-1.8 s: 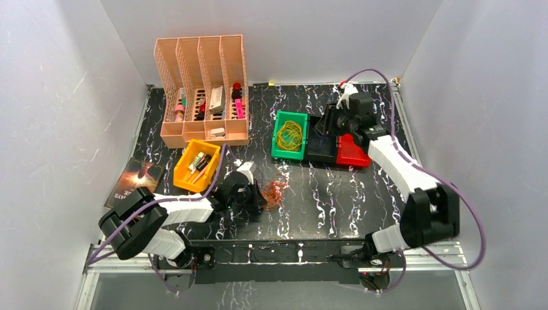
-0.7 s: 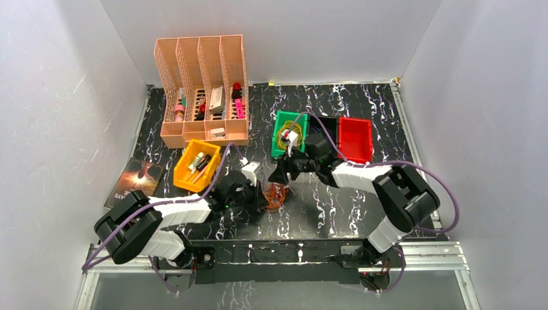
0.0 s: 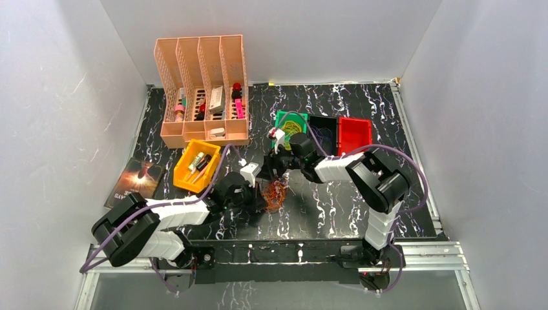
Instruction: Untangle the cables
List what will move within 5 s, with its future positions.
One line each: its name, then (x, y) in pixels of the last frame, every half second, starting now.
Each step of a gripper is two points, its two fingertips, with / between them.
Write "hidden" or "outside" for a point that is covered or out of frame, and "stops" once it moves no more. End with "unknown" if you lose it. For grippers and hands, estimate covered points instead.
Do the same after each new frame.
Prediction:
purple cable: (272, 191) (270, 188) (266, 175) (283, 160) (301, 145) (317, 132) (319, 130) (320, 129) (321, 128) (320, 132) (320, 137)
robot's left gripper: (267, 204)/(268, 204) (266, 205)/(267, 205) (256, 201)/(266, 204) (250, 188)/(265, 193) (249, 180)/(265, 187) (250, 181)/(266, 188) (249, 187)/(265, 190) stops
robot's right gripper: (255, 174)/(263, 167) (258, 172)/(258, 172) (267, 151)/(267, 151) (282, 145)/(282, 145) (301, 124)/(301, 124) (319, 100)/(319, 100) (322, 106)/(322, 106) (333, 96)/(333, 96) (334, 96)/(334, 96) (329, 114)/(329, 114) (327, 129)/(327, 129)

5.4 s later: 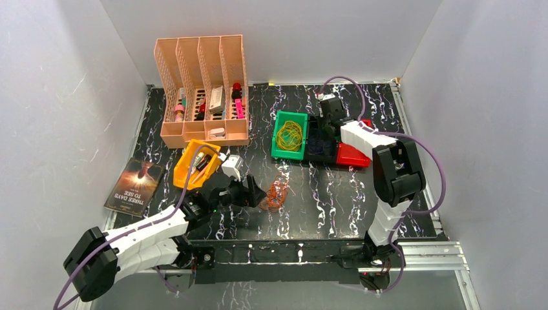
robot's right gripper: (325, 136)/(325, 136) (323, 121)/(334, 120) (318, 128)/(327, 128) (315, 137)/(318, 137) (316, 146)/(316, 146) (321, 124)/(328, 124) (306, 150)/(312, 148) (285, 180)/(290, 178) (277, 184)/(281, 182) stops

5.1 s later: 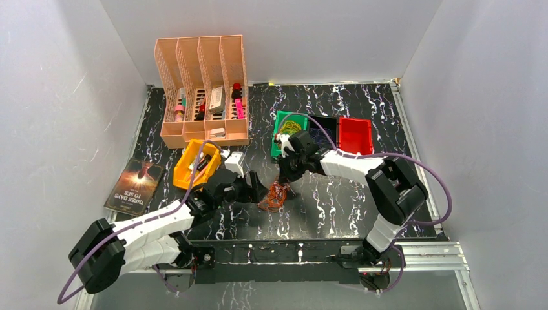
orange cable: (276, 195) (277, 184) (280, 181) (281, 177) (280, 173) (294, 163) (315, 149) (328, 143) (342, 137) (353, 129) (354, 133)
orange cable: (275, 196) (276, 187) (279, 186) stops
orange cable: (275, 197) (276, 188) (279, 188) stops
robot's left gripper: (251, 187)/(268, 189) (245, 179)/(266, 185) (254, 162)/(273, 175) (266, 159)/(283, 175) (276, 164)/(280, 167) (270, 179)/(273, 180) (261, 182)/(268, 184) (255, 182)/(274, 186) (255, 186)/(275, 192) stops
robot's right gripper: (279, 181)/(279, 181) (280, 165)/(280, 165) (281, 163)/(281, 163) (276, 153)/(276, 153) (275, 150)/(275, 150) (293, 130)/(293, 130) (319, 120)/(319, 120) (342, 115)/(342, 115) (361, 106)/(361, 106) (369, 90)/(369, 90) (369, 94)/(369, 94)

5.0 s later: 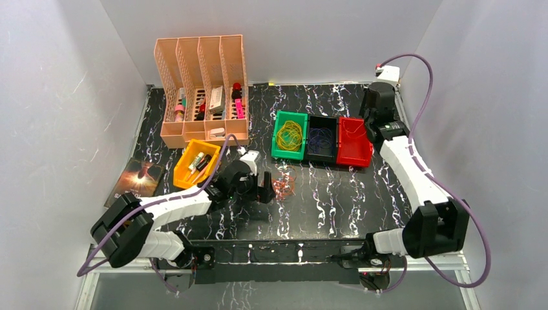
orange cable: (354, 133) (354, 138) (354, 142) (352, 144) (352, 145) (353, 143) (354, 142) hidden hidden (354, 142) (354, 142)
robot's left gripper: (254, 189)/(275, 194) (254, 189)/(275, 194) (252, 189)/(274, 194) (252, 191)/(273, 195) (250, 193)/(272, 196) (249, 193)/(270, 195) (247, 190)/(269, 192) (250, 187)/(270, 188) (258, 187)/(272, 187) (269, 177)/(281, 179) (271, 173)/(283, 176)
robot's right gripper: (371, 103)/(371, 103) (365, 118)/(365, 118) (355, 126)/(355, 126) (355, 134)/(355, 134) (351, 137)/(352, 138) (356, 121)/(369, 125) (353, 116)/(365, 120) (314, 140)/(324, 140) (299, 175)/(304, 175) (293, 177)/(297, 177) (301, 171)/(305, 171)

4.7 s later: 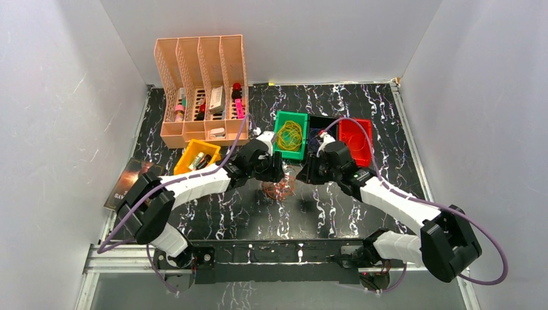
orange cable: (279, 188) (278, 188) (278, 188) (278, 188) (275, 185) (271, 183) (268, 181) (266, 182) (264, 182) (264, 159) (266, 152)
orange cable: (279, 189) (278, 190) (278, 190) (278, 190) (274, 190) (270, 190) (266, 190) (264, 191) (261, 193) (259, 183) (262, 185)
robot's left gripper: (271, 172)/(283, 175) (271, 174)/(283, 178) (273, 175)/(282, 178) (275, 180)/(278, 181) (274, 171)/(275, 172) (269, 167)/(270, 167) (270, 164)/(271, 164) (272, 164)/(272, 164) (272, 163)/(273, 163) (266, 141)/(267, 141) (261, 128)/(262, 128)
robot's right gripper: (297, 176)/(300, 176) (302, 173)/(305, 173) (302, 175)/(305, 175) (301, 177)/(305, 177) (299, 175)/(305, 176) (288, 169)/(296, 169) (275, 173)/(282, 171) (269, 171)/(276, 171) (265, 180)/(271, 181) (275, 184)/(281, 184) (277, 179)/(288, 175)

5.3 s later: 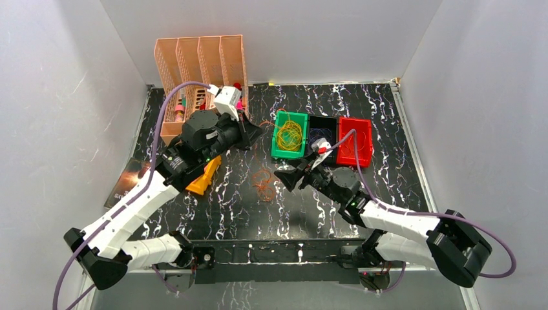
orange cable: (267, 148) (268, 151) (270, 141) (268, 132) (268, 125) (269, 115) (267, 105) (265, 101) (264, 103) (259, 103) (241, 79)
orange cable: (264, 186) (265, 186) (267, 182) (271, 198) (278, 207) (278, 208) (281, 209) (283, 209) (283, 212) (283, 217) (282, 217)
robot's left gripper: (263, 129)/(264, 129) (268, 132)/(269, 133) (269, 126)/(270, 126) (260, 101)/(261, 101) (259, 83)/(261, 83) (256, 54)/(257, 55) (252, 27)/(254, 27) (239, 2)/(241, 3) outside outside outside
robot's right gripper: (275, 171)/(287, 160) (258, 166)/(266, 152) (256, 167)/(257, 165) (262, 183)/(262, 182) (278, 199)/(278, 199) (285, 207)/(286, 206) (286, 206)/(286, 206) (286, 207)/(287, 207) (286, 207)/(287, 206) (286, 208)/(288, 207) (288, 211)/(292, 208)

